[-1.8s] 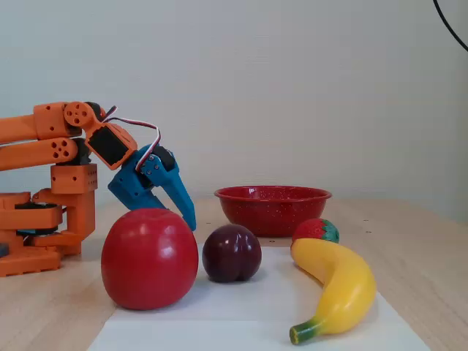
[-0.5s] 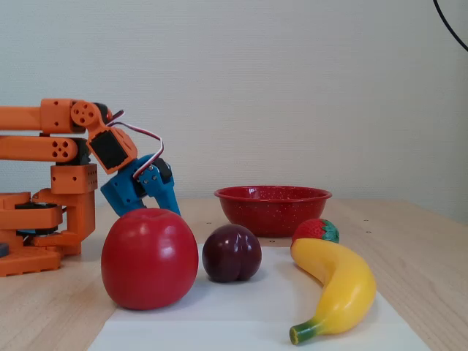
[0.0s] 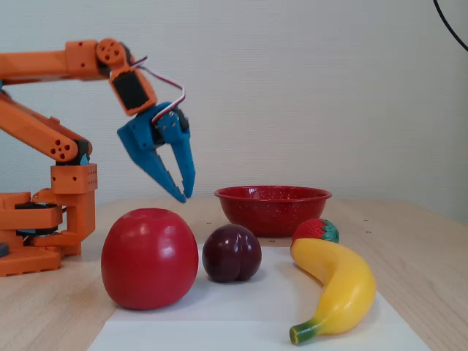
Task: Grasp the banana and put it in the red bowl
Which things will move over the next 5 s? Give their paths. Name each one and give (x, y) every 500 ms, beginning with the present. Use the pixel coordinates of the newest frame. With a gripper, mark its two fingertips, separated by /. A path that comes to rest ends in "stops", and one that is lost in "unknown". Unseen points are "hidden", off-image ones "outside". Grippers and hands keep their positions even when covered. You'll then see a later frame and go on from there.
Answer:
yellow banana: (339, 282) (339, 282) (339, 282) (339, 282) (339, 282) (339, 282) (339, 282) (339, 282) (339, 282) (328, 282) (319, 263)
blue robot gripper: (184, 203)/(188, 197) (202, 180)/(207, 177) (228, 173)/(235, 170) (261, 184)/(288, 182) (268, 206)/(338, 191) (272, 232)/(371, 208) (285, 262)/(384, 236) (292, 292)/(389, 268) (295, 292)/(385, 273) (301, 292)/(360, 284) (297, 270)/(355, 265)

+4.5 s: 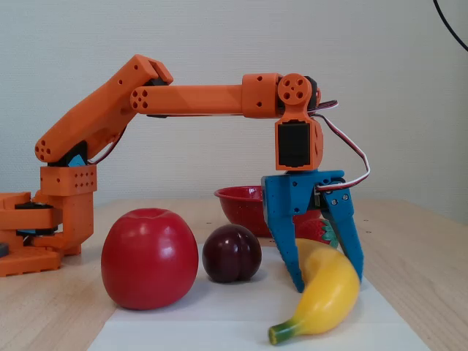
yellow banana: (328, 282) (319, 263) (310, 243) (301, 224) (275, 156) (267, 151) (264, 161) (260, 171) (267, 181) (271, 189) (266, 188)
blue robot gripper: (301, 292)/(360, 284) (297, 270)/(355, 265) (293, 247)/(351, 246) (289, 224)/(346, 227) (261, 159)/(315, 159) (254, 157)/(300, 153) (253, 170)/(289, 163) (252, 184)/(278, 173) (250, 174)/(272, 165) (249, 158)/(265, 152) (246, 121)/(251, 117)

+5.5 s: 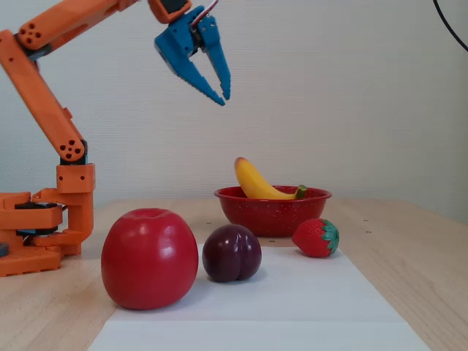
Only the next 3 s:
blue robot gripper: (224, 105)/(227, 100) (220, 140)/(223, 134) (214, 196)/(217, 190) (210, 219)/(213, 212) (197, 229)/(201, 224) (189, 235)/(194, 231) (189, 235)/(194, 231)

